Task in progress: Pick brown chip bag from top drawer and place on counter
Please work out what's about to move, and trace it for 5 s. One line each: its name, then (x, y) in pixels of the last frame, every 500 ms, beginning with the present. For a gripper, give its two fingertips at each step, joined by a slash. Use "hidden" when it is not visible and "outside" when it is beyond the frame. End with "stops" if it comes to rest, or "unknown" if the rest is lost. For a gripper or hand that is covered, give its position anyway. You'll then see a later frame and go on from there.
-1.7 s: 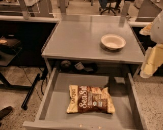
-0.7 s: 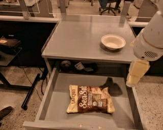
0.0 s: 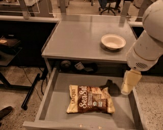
robot gripper: (125, 93)/(127, 55) (124, 97)/(124, 59) (119, 104)/(117, 66) (110, 113)/(108, 75) (102, 116)/(102, 82) (99, 116)/(101, 84) (96, 116)/(100, 86) (95, 117)/(100, 88) (95, 116)/(100, 89) (96, 110)/(99, 97) (96, 109)/(99, 98)

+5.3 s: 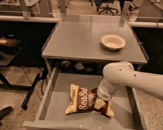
brown chip bag: (90, 101) (90, 99) (89, 95) (86, 87) (79, 72) (79, 67) (80, 57) (80, 54) (79, 52) (77, 37) (76, 32)
robot gripper: (96, 108)/(99, 98) (98, 103)/(100, 94) (98, 99)/(99, 89) (95, 91)/(97, 82) (87, 76)/(90, 67) (87, 71)/(90, 63) (88, 61)/(91, 52) (88, 58)/(91, 49) (86, 56)/(90, 47) (84, 42)/(88, 34) (83, 37)/(86, 29)

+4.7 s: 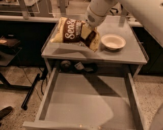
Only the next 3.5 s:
brown chip bag: (76, 33) (76, 32) (74, 33) (72, 36) (71, 39) stops
robot gripper: (84, 38)/(87, 30) (83, 37)/(86, 29) (80, 38)/(84, 29) (77, 39)/(81, 31) (77, 44)/(80, 36) (77, 44)/(80, 36) (76, 45)/(81, 35) (75, 46)/(82, 34)

